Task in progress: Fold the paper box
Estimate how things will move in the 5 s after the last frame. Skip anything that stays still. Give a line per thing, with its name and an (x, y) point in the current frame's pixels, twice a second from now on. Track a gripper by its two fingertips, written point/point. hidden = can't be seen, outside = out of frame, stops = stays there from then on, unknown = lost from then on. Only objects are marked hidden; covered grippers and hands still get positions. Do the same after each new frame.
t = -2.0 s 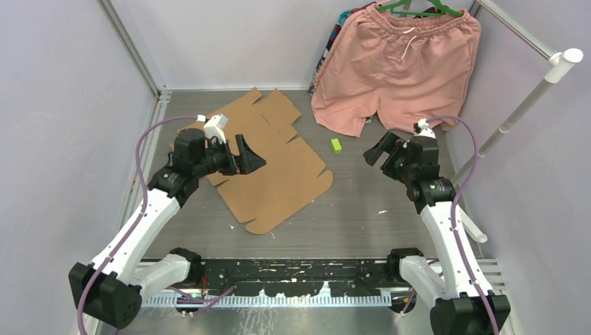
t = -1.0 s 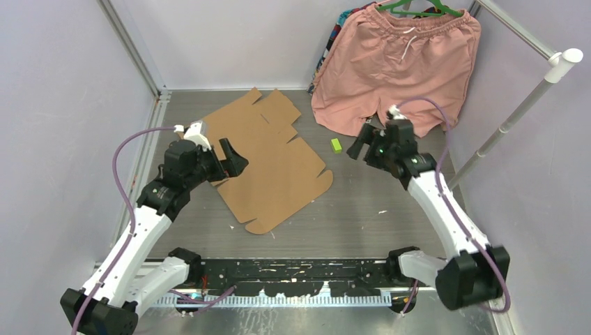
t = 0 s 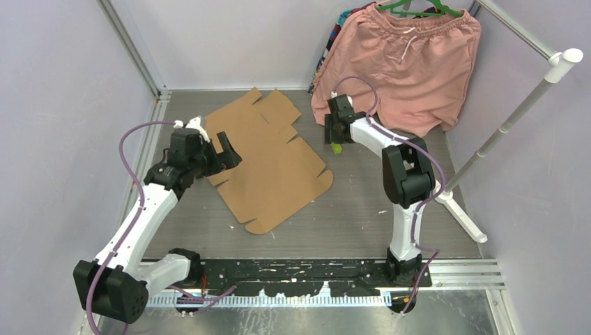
small green block: (336, 145) (337, 146) (340, 153) (367, 175) (378, 182) (380, 182) (380, 181) (380, 181) (380, 181) (380, 181) hidden
robot's left gripper: (216, 166)/(240, 158) (217, 167)/(241, 159) (217, 168)/(241, 160) (217, 171)/(241, 163) (210, 178)/(235, 168) (203, 189)/(225, 174) (204, 191)/(225, 176) (210, 199)/(228, 184) (207, 198)/(226, 183) (207, 188)/(225, 174) (208, 182)/(220, 172)
robot's right gripper: (331, 141)/(345, 141) (332, 146)/(343, 145) (337, 150)/(344, 150) (364, 176)/(371, 178) (358, 171)/(382, 178) (326, 151)/(348, 153) (310, 143)/(330, 144) (302, 153)/(321, 153) (302, 155)/(321, 154) (295, 125)/(313, 123) (293, 126)/(306, 125)

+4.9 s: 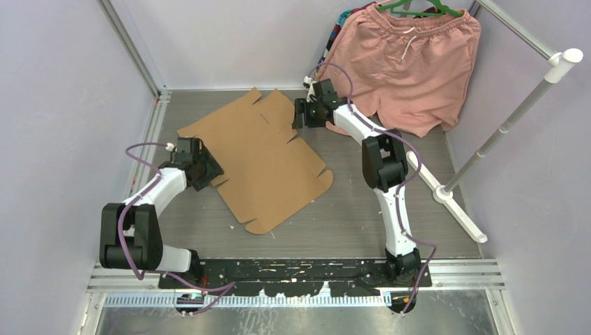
robot's left gripper: (208, 183)/(221, 173) (208, 180)/(208, 180) (203, 188)/(203, 188) (204, 187)/(204, 186) (205, 185)/(205, 185) (206, 184)/(206, 184) (207, 175)/(208, 175) (212, 172)/(213, 171) (216, 171)/(216, 171) (220, 168)/(224, 166) (223, 166)/(228, 163)
robot's right gripper: (293, 127)/(307, 126) (296, 123)/(304, 123) (298, 126)/(305, 125) (296, 129)/(303, 128) (294, 130)/(299, 130) (292, 131)/(297, 130) (289, 133)/(294, 132) stops

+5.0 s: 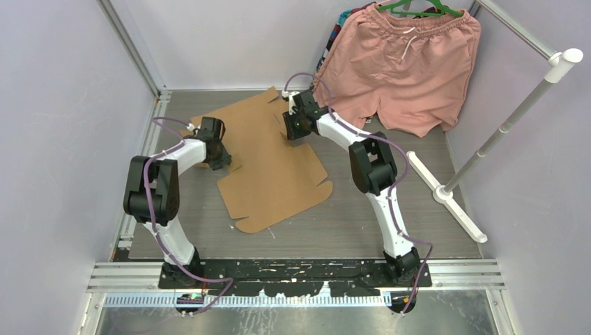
flat brown cardboard box blank: (260, 159) (261, 158) (263, 158) (263, 157) (264, 157) (264, 156) (264, 156) (265, 156) (269, 162) (281, 168) (292, 172)
robot's left gripper: (223, 166)/(228, 163) (224, 166)/(229, 163) (225, 165)/(230, 163) (227, 164)/(234, 161) (233, 162)/(240, 159) (235, 162)/(242, 158) (235, 162)/(242, 158) (235, 162)/(242, 159) (238, 169)/(245, 166) (250, 181)/(258, 179) (266, 188)/(274, 187)
robot's right gripper: (288, 138)/(294, 135) (284, 139)/(290, 137) (281, 141)/(287, 138) (279, 145)/(286, 142) (280, 145)/(286, 142) (280, 145)/(287, 142) (280, 145)/(287, 142) (280, 146)/(287, 142) (281, 149)/(288, 145) (287, 153)/(294, 149) (298, 156)/(306, 153)

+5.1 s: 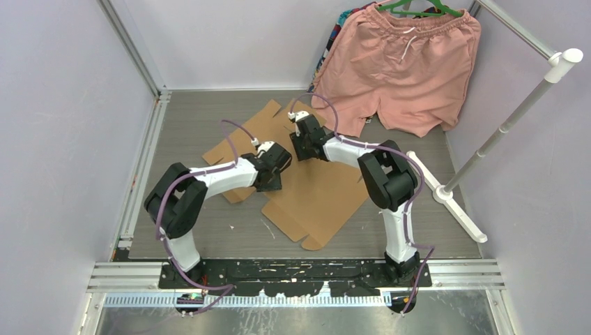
flat brown cardboard box blank: (294, 172) (288, 183) (274, 197) (276, 200) (277, 203) stops
robot's left gripper: (268, 189)/(276, 188) (266, 192)/(274, 191) (251, 192)/(260, 191) (258, 196)/(267, 195) (250, 155)/(268, 151) (219, 131)/(223, 129) (222, 138)/(222, 138) (221, 143)/(222, 142) (224, 141)/(225, 141) (228, 138)/(228, 138) (230, 137)/(230, 137)
robot's right gripper: (299, 157)/(307, 153) (303, 165)/(311, 162) (290, 186)/(298, 182) (295, 202)/(305, 198) (309, 156)/(324, 155) (331, 135)/(342, 137) (335, 139)/(345, 141) (334, 140)/(343, 142) (332, 138)/(341, 140) (330, 137)/(339, 139) (323, 137)/(332, 138)

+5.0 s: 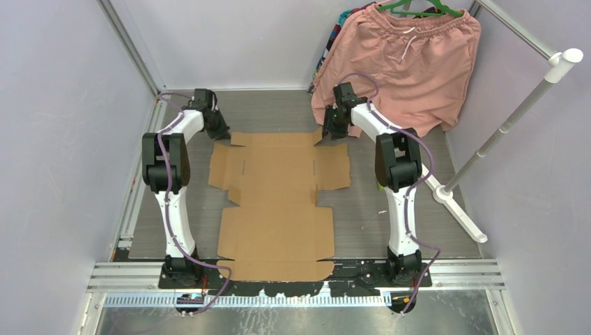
robot's left gripper: (230, 137)/(230, 137) (234, 138)/(235, 137) (240, 136)/(242, 135) (246, 133)/(251, 131) (253, 134)/(258, 132) (258, 139)/(263, 137) (258, 139)/(263, 137) (257, 139)/(263, 137) (251, 139)/(259, 138) (225, 119)/(244, 115) (205, 143)/(230, 136)
robot's right gripper: (323, 136)/(332, 138) (317, 133)/(326, 134) (313, 131)/(323, 132) (308, 134)/(318, 135) (306, 138)/(316, 138) (308, 140)/(317, 139) (308, 140)/(317, 139) (307, 140)/(317, 138) (306, 140)/(319, 138) (311, 121)/(332, 120) (323, 147)/(344, 146)

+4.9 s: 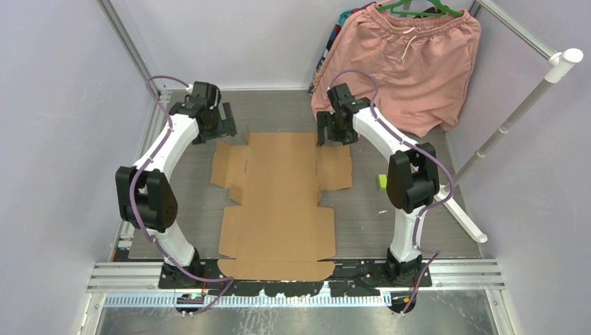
robot's left gripper: (206, 141)/(232, 134) (205, 159)/(229, 151) (205, 167)/(228, 158) (206, 178)/(229, 168) (201, 172)/(222, 160) (193, 168)/(212, 153) (192, 174)/(212, 157) (178, 186)/(193, 163) stops
robot's right gripper: (322, 144)/(343, 143) (323, 150)/(344, 150) (314, 187)/(335, 184) (320, 197)/(342, 194) (337, 162)/(358, 167) (313, 161)/(333, 160) (276, 179)/(293, 171) (238, 182)/(257, 173) (228, 194)/(246, 184) (224, 192)/(242, 182) (229, 195)/(245, 187)

